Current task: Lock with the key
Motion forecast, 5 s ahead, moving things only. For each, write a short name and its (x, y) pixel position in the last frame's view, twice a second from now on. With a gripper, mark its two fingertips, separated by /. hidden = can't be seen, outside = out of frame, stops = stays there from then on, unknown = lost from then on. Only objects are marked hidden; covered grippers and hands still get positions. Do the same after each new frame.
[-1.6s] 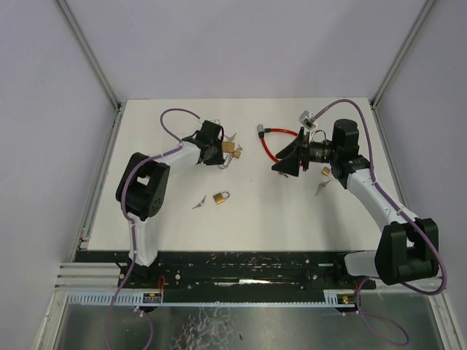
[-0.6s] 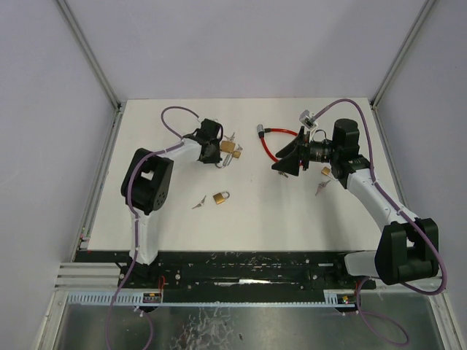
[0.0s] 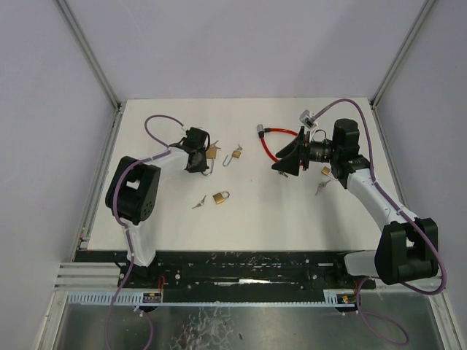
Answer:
large brass padlock: (210, 160) (227, 175) (239, 185) (243, 185) (242, 185) (243, 185) (245, 185) (254, 190) (262, 193) stops
silver keys on a ring: (215, 144) (228, 157) (237, 166) (237, 167) (233, 169) (231, 171) (229, 173) (239, 175) (247, 177) stops
robot's left gripper: (201, 169)/(202, 169) (215, 186)/(215, 186) (239, 198)/(240, 198) (248, 203)/(253, 203) (211, 184)/(227, 187) (196, 182)/(218, 184) (195, 182)/(218, 184) (208, 182)/(227, 188) (224, 175)/(239, 190) (214, 173)/(231, 182) (206, 178)/(223, 186)
robot's right gripper: (273, 166)/(276, 155) (272, 168)/(275, 158) (269, 171)/(275, 165) (264, 182)/(271, 176) (251, 186)/(257, 179) (248, 188)/(252, 183) (252, 183)/(252, 183) (260, 179)/(260, 179) (265, 179)/(265, 178) (264, 194)/(270, 185) (253, 192)/(264, 178)

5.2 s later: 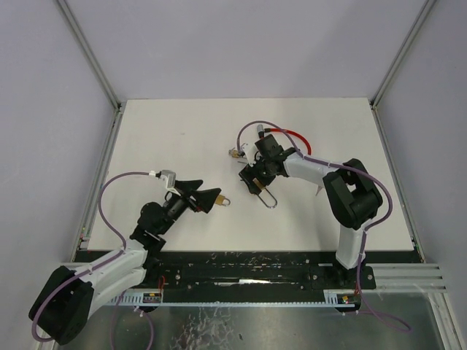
large brass padlock: (262, 193) (263, 193) (269, 192) (260, 186) hidden hidden hidden hidden hidden (252, 199) (251, 205)
robot's left gripper: (204, 180)/(220, 188) (204, 181)/(220, 187) (208, 186)/(222, 190) (218, 189)/(229, 192) (242, 174)/(247, 176) (253, 187)/(256, 187) (261, 190)/(263, 190) (264, 190)/(264, 191) (257, 194)/(258, 195) (245, 202)/(245, 204) (243, 207)/(244, 209)
robot's right gripper: (251, 192)/(263, 178) (253, 192)/(262, 182) (259, 192)/(265, 180) (266, 193)/(265, 177) (270, 199)/(262, 185) (268, 198)/(260, 183) (267, 200)/(259, 185) (267, 200)/(259, 185) (269, 195)/(263, 170) (276, 196)/(279, 170) (275, 213)/(271, 190)

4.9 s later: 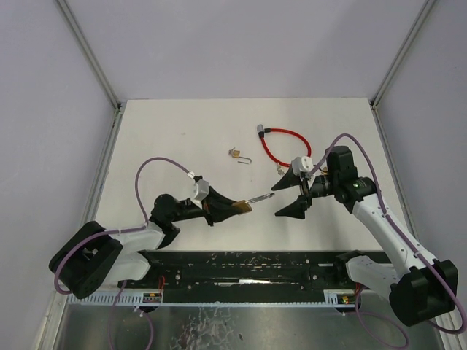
large brass padlock: (251, 204) (253, 209) (253, 210) (260, 210) (269, 209) (279, 209) (278, 208) (274, 210) (272, 213) stops
silver keys on a ring: hidden hidden hidden hidden hidden (282, 222) (279, 221) (270, 224) (261, 226) stops
robot's left gripper: (243, 205)/(243, 208) (245, 211)/(246, 214) (245, 211)/(246, 213) (244, 194)/(247, 210) (247, 193)/(253, 213) (274, 198)/(280, 218) (280, 205)/(283, 216) (272, 211)/(272, 213) (269, 214)/(269, 216) stops
robot's right gripper: (275, 213)/(271, 189) (273, 206)/(272, 200) (272, 206)/(272, 205) (273, 203)/(272, 202) (274, 199)/(274, 198) (272, 197)/(272, 196) (272, 195)/(272, 194) (278, 200)/(278, 199) (284, 209)/(284, 207) (286, 212)/(285, 211) (286, 213)/(286, 211)

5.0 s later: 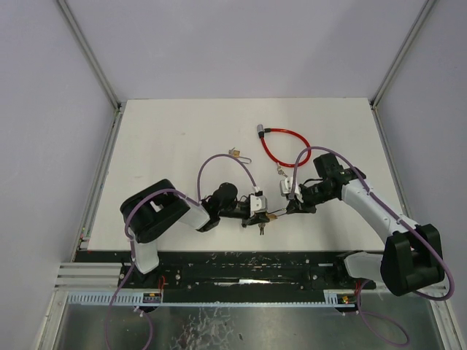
robot's right gripper: (286, 212)/(286, 211) (286, 214)/(286, 213) (279, 213)/(279, 212) (277, 214)/(277, 213) (277, 214)/(277, 205) (292, 210)/(291, 196) (292, 209)/(292, 209) (286, 207)/(286, 207) (280, 200)/(280, 200) (283, 201)/(283, 200) (287, 196)/(291, 177)

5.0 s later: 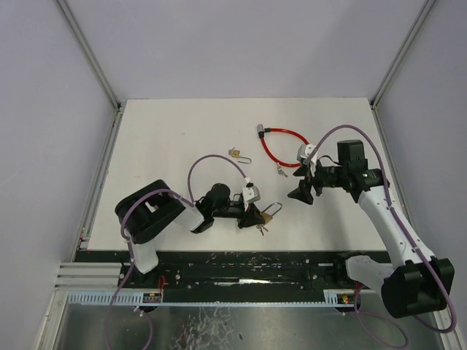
large brass padlock: (269, 214) (263, 201) (266, 202) (269, 200) (271, 200) (275, 196) (277, 194) stops
silver keys on a ring: (262, 229) (257, 221) (259, 224) (263, 218) (266, 219) (270, 216) (273, 213) stops
robot's left gripper: (265, 217)/(266, 220) (264, 206)/(265, 208) (268, 207)/(268, 209) (270, 204)/(271, 206) (272, 203)/(273, 205) (270, 199)/(273, 206) (271, 203)/(273, 207) (273, 209)/(274, 211) stops
robot's right gripper: (287, 195)/(292, 175) (283, 213)/(283, 190) (272, 205)/(272, 190) (262, 196)/(262, 188) (261, 191)/(261, 189) (266, 185)/(266, 185) (270, 182)/(270, 182) stops

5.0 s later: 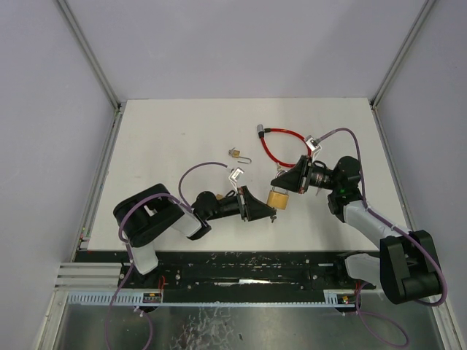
large brass padlock: (279, 193) (280, 193) (281, 192) (282, 191) (283, 191) (283, 190) (283, 190) (282, 190) (282, 188) stops
silver keys on a ring: (274, 216) (273, 215) (274, 215) (276, 214) (276, 214) (276, 214) (277, 212) (277, 211) (278, 211) (277, 212) (261, 213)
robot's left gripper: (275, 209)/(275, 210) (273, 214)/(273, 214) (266, 218)/(268, 219) (270, 201)/(272, 204) (276, 201)/(278, 203) (280, 203)/(281, 204) (280, 203)/(281, 205) (279, 204)/(280, 205) (280, 201)/(280, 202) (279, 203)/(279, 203) (268, 214)/(268, 214)
robot's right gripper: (271, 181)/(272, 181) (275, 179)/(275, 178) (276, 178)/(276, 178) (276, 178)/(276, 178) (276, 178)/(276, 178) (276, 178)/(276, 178) (276, 178)/(276, 178) (276, 178)/(276, 177) (277, 176)/(277, 175) (279, 175)/(279, 175) (283, 171)/(283, 171)

